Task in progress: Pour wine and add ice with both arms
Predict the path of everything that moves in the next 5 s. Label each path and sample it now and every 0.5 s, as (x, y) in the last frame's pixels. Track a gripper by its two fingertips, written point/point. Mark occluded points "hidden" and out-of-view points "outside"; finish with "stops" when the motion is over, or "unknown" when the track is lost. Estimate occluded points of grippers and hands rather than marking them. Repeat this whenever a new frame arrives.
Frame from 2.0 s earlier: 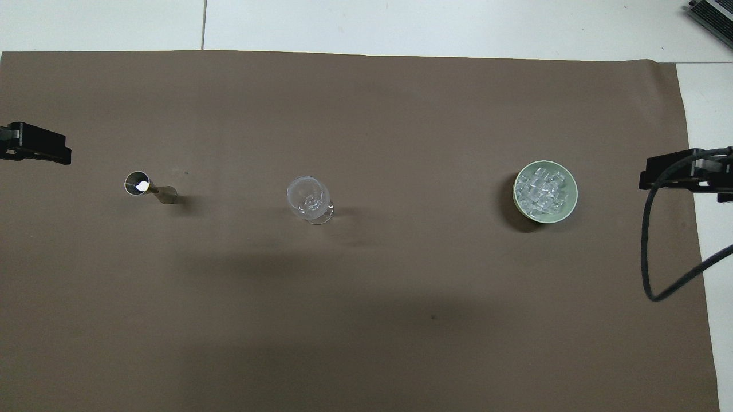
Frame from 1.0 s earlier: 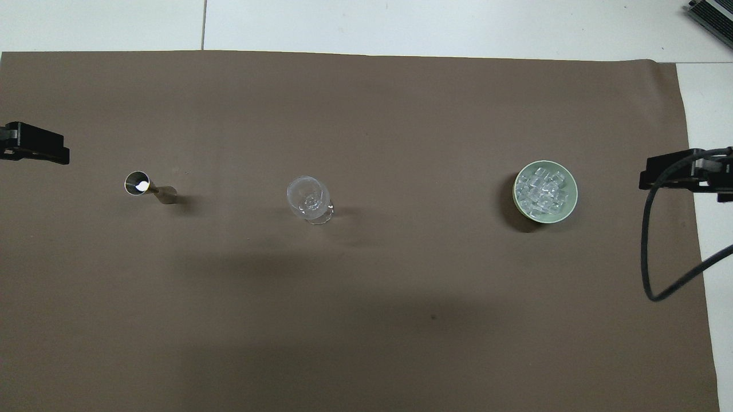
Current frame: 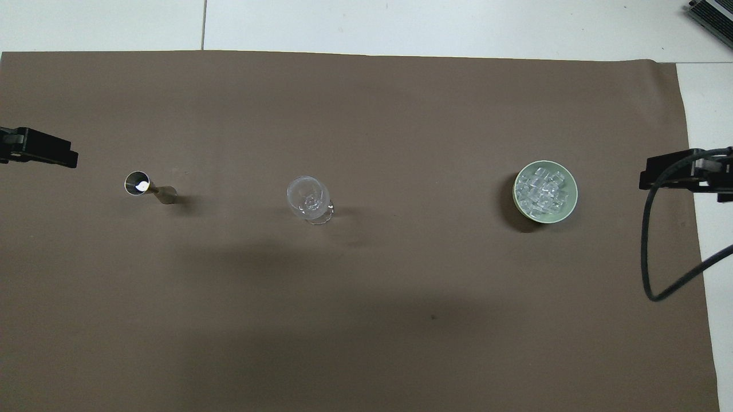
robot's left gripper: (70, 160)/(7, 157) (41, 158)/outside (24, 157)/outside (54, 176)/(43, 136) (65, 195)/(61, 155) (88, 204)/(90, 166) (108, 212)/(112, 172) (127, 216)/(132, 178) (130, 214)/(133, 175) (138, 212)/(141, 173) (145, 211)/(147, 172)

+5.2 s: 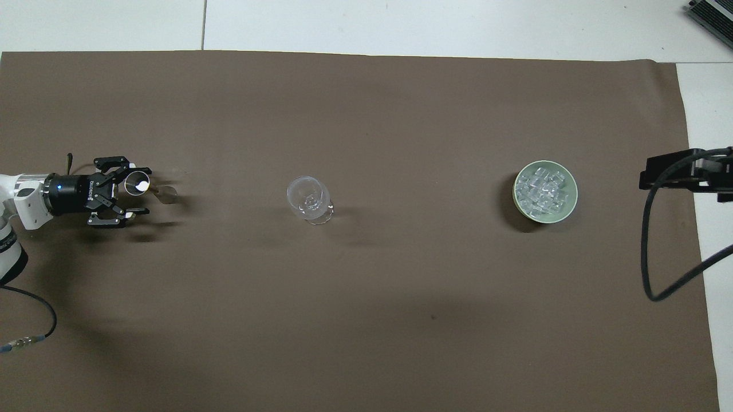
metal jigger: (150, 189) (150, 189) (150, 189) (150, 190) (151, 192) (161, 184) (175, 173) (188, 167) (211, 159) (230, 160) (234, 164)
robot's left gripper: (146, 210)/(148, 172) (150, 208)/(152, 175) (155, 209)/(157, 179) (156, 204)/(157, 182) (156, 198)/(156, 188) (169, 188)/(170, 178) (187, 177)/(188, 166) (197, 167)/(199, 155) (215, 167)/(218, 155) (235, 168)/(237, 156) (239, 171)/(240, 158)

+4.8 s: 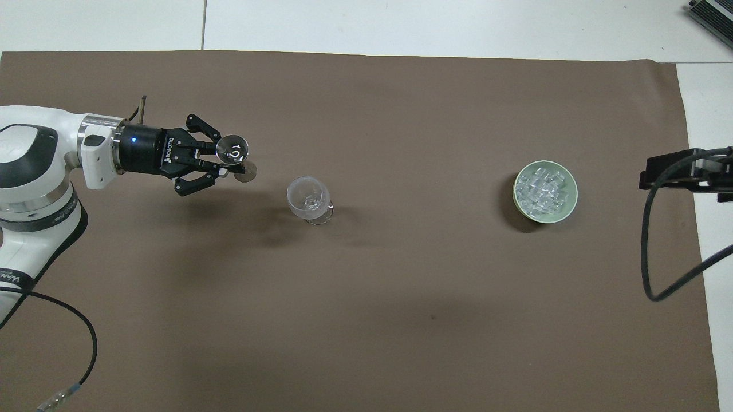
metal jigger: (238, 159) (229, 171) (233, 174) (245, 175) (252, 179) stops
robot's left gripper: (243, 167)/(244, 155) (234, 180)/(235, 167) (240, 182)/(240, 170) (257, 185)/(257, 173) (258, 188)/(258, 176) (254, 188)/(254, 175) (256, 186)/(256, 174) (263, 188)/(263, 176) (260, 187)/(260, 174) (255, 190)/(254, 178) (251, 192)/(250, 180)

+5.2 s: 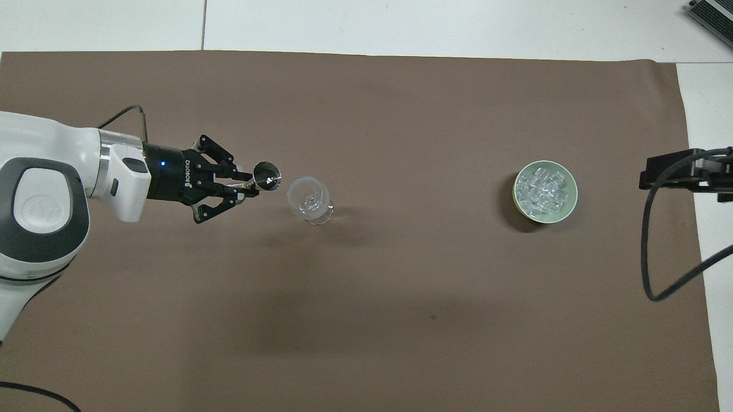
metal jigger: (254, 182) (253, 183) (258, 186) (258, 187) (257, 187) (259, 189) (262, 190) (266, 192) (269, 194) stops
robot's left gripper: (254, 191)/(253, 178) (253, 192)/(252, 179) (261, 196)/(260, 184) (255, 197)/(254, 185) (251, 198)/(249, 185) (256, 201)/(253, 189) (259, 203)/(257, 191) (262, 205)/(259, 193) (263, 206)/(261, 194) stops

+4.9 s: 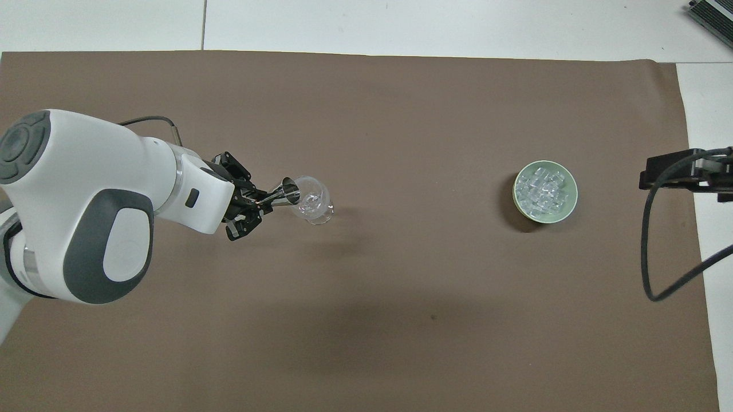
robot's left gripper: (266, 208)/(263, 196) (267, 208)/(264, 196) (268, 209)/(264, 197) (265, 207)/(260, 195) (268, 207)/(263, 196) (267, 209)/(262, 198) (264, 213)/(258, 202) (267, 208)/(261, 197) (262, 208)/(256, 196) (264, 208)/(258, 197) (243, 197)/(238, 185)

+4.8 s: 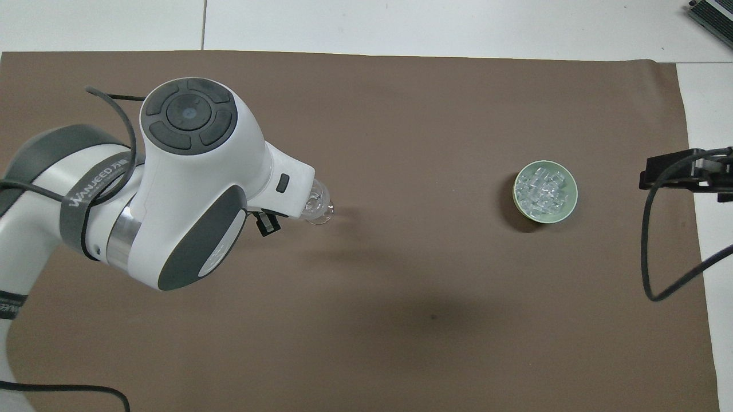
metal jigger: hidden (213, 157) (185, 164) (166, 169) (131, 199) (136, 215) (135, 220) stops
robot's left gripper: (257, 204)/(251, 192) (212, 175)/(208, 164) (181, 174)/(180, 163) (144, 192)/(145, 180) (121, 209)/(122, 198) (148, 222)/(149, 212) (137, 227)/(137, 217) (139, 228)/(140, 217) (133, 233)/(135, 205) (114, 237)/(118, 195) (72, 232)/(80, 189)
robot's right gripper: (719, 193)/(645, 181) (719, 193)/(645, 181) (719, 193)/(645, 181) (719, 193)/(645, 181) (719, 193)/(645, 181) (720, 196)/(646, 185) (707, 184)/(639, 174) (633, 187)/(579, 183) (588, 187)/(545, 185) (571, 186)/(534, 185) (561, 189)/(528, 189)

